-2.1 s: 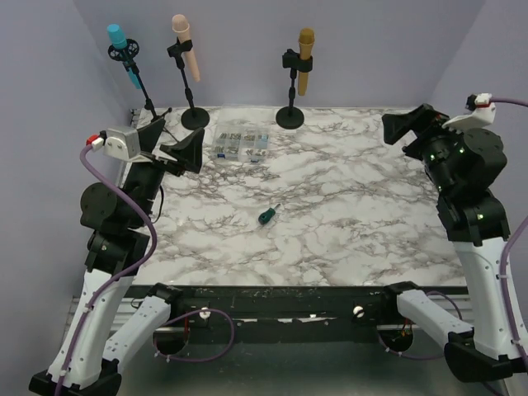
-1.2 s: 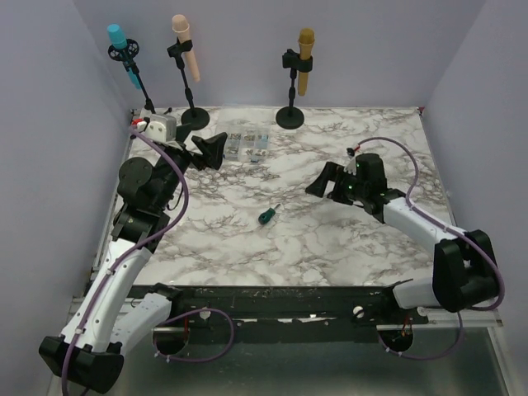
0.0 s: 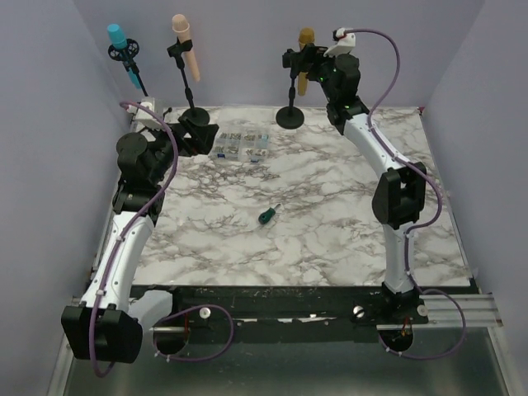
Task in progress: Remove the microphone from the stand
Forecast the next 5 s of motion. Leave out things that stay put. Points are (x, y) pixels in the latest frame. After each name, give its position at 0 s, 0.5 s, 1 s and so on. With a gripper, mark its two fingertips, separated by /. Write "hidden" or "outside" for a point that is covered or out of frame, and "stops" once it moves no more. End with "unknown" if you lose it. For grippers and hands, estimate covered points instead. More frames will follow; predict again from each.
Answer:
gold microphone: (304, 62) (304, 62) (304, 63) (304, 65) (319, 100) (328, 151) (326, 169) (323, 174) (319, 175) stops
black round-base stand with ring holder: (292, 92) (292, 92) (292, 92) (291, 93) (303, 127) (304, 177) (304, 196) (302, 201) stops
robot's left gripper: (191, 124)/(217, 125) (199, 123)/(222, 125) (201, 125)/(224, 126) (202, 123)/(225, 124) (207, 123)/(228, 126) (252, 138)/(268, 146) (282, 153)/(295, 174) (299, 166)/(310, 195) (298, 164)/(310, 193) (288, 160)/(304, 187) (283, 157)/(301, 183)
robot's right gripper: (291, 54)/(318, 56) (293, 52)/(319, 52) (296, 48)/(314, 45) (302, 52)/(311, 50) (315, 90)/(326, 88) (326, 143)/(338, 139) (325, 165)/(335, 158) (322, 169)/(331, 161) (315, 174)/(332, 162) (310, 169)/(333, 158) (297, 163)/(320, 154)

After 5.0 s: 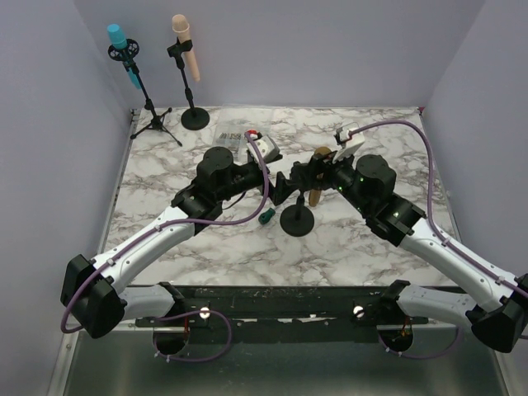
gold microphone: (318, 176) (321, 176) (316, 178) (312, 181) (311, 181) (313, 167) (339, 133) (364, 150) (363, 182) (354, 211) (342, 207)
robot's left gripper: (283, 157)/(301, 183) (282, 159)/(301, 185) (285, 163)/(300, 192) (297, 163)/(304, 193) (299, 180)/(300, 187) (295, 176)/(298, 188) (296, 175)/(301, 188) (286, 164)/(300, 193) (263, 145)/(285, 177) (219, 131)/(253, 160) (210, 144)/(245, 166)
robot's right gripper: (297, 163)/(319, 155) (306, 160)/(321, 154) (298, 165)/(313, 157) (292, 170)/(305, 161) (292, 171)/(305, 162) (292, 162)/(306, 152) (314, 104)/(331, 95) (358, 125)/(378, 126) (353, 161)/(371, 163) (342, 189)/(358, 192) (329, 189)/(343, 193)

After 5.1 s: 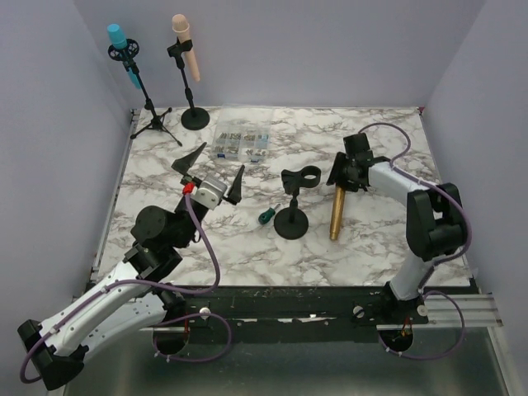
gold microphone: (339, 205) (321, 176) (303, 173) (290, 174) (295, 175) stops
robot's left gripper: (207, 144)/(243, 165) (197, 143)/(235, 161) (201, 142)/(238, 160) (198, 141)/(236, 159) (199, 142)/(236, 160) (201, 143)/(238, 162) (204, 144)/(239, 163) (211, 145)/(246, 167) (236, 148)/(266, 174) stops
robot's right gripper: (328, 183)/(341, 187) (299, 154)/(309, 158) (281, 156)/(291, 159) (272, 155)/(290, 157) (282, 156)/(302, 159) (297, 155)/(318, 159) (312, 175)/(334, 183) (315, 208)/(331, 209) (318, 195)/(327, 192) (307, 185)/(317, 193) (297, 178)/(305, 186)

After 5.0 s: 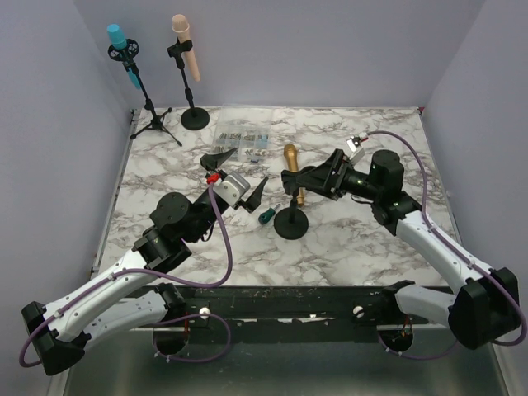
black round-base stand with ring holder: (295, 205) (293, 204) (294, 207) (295, 212) (294, 223) (288, 235) (281, 249) (283, 256) stops
robot's left gripper: (237, 150)/(267, 177) (236, 150)/(266, 176) (237, 150)/(267, 177) (238, 150)/(268, 177) (238, 150)/(268, 177) (239, 150)/(268, 177) (238, 150)/(268, 177) (239, 151)/(269, 177) (238, 150)/(268, 176) (235, 152)/(264, 176) (208, 147)/(240, 160)
robot's right gripper: (297, 178)/(306, 187) (294, 175)/(299, 180) (295, 189)/(299, 194) (296, 196)/(300, 200) (296, 215)/(298, 218) (288, 222)/(290, 227) (287, 235)/(287, 241) (287, 244)/(288, 249) (284, 236)/(292, 244) (303, 206)/(321, 208) (313, 201)/(337, 199)

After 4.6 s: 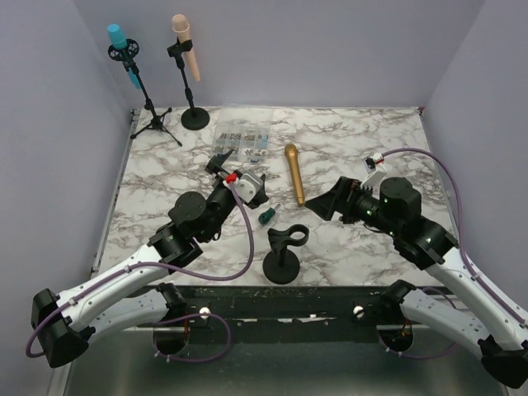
peach microphone: (187, 47) (187, 47) (187, 47) (187, 47) (187, 47) (187, 47) (188, 46) (187, 50) (190, 64) (191, 92) (202, 119)
black round-base stand with clamp holder: (187, 88) (187, 88) (187, 88) (187, 88) (187, 88) (187, 88) (188, 88) (188, 89) (192, 100) (195, 133) (202, 164)
robot's left gripper: (234, 151)/(263, 174) (181, 138)/(216, 142) (152, 100)/(178, 89) (162, 65)/(186, 59) (162, 62)/(186, 58) (169, 74)/(188, 69) (173, 63)/(185, 61) (180, 66)/(185, 65) (187, 78)/(193, 77) (184, 110)/(190, 109) (202, 143)/(208, 144)
robot's right gripper: (307, 202)/(327, 203) (317, 199)/(341, 197) (322, 199)/(347, 194) (333, 194)/(360, 194) (333, 188)/(362, 190) (330, 187)/(360, 190) (333, 179)/(364, 179) (328, 175)/(360, 173) (327, 175)/(359, 173) (333, 185)/(362, 184) (317, 196)/(344, 192)

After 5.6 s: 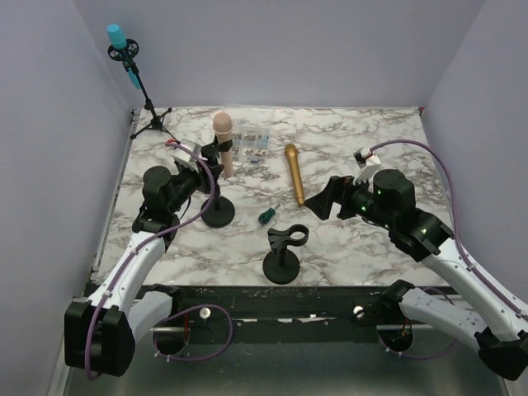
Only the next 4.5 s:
peach microphone: (225, 144) (216, 148) (214, 148) (214, 148) (214, 148) (214, 148) (217, 147) (252, 120) (288, 134) (320, 166)
robot's left gripper: (217, 162)/(223, 164) (200, 165)/(225, 176) (176, 183)/(207, 192) (164, 193)/(197, 199) (166, 177)/(199, 183) (177, 151)/(208, 157) (201, 148)/(208, 150) (198, 151)/(207, 155) (186, 150)/(216, 160) (184, 150)/(215, 161)
robot's right gripper: (306, 201)/(329, 196) (288, 191)/(309, 181) (232, 170)/(254, 154) (198, 139)/(221, 125) (194, 134)/(211, 125) (195, 134)/(211, 126) (198, 134)/(214, 126) (226, 89)/(246, 85) (308, 123)/(326, 122) (319, 147)/(334, 147)

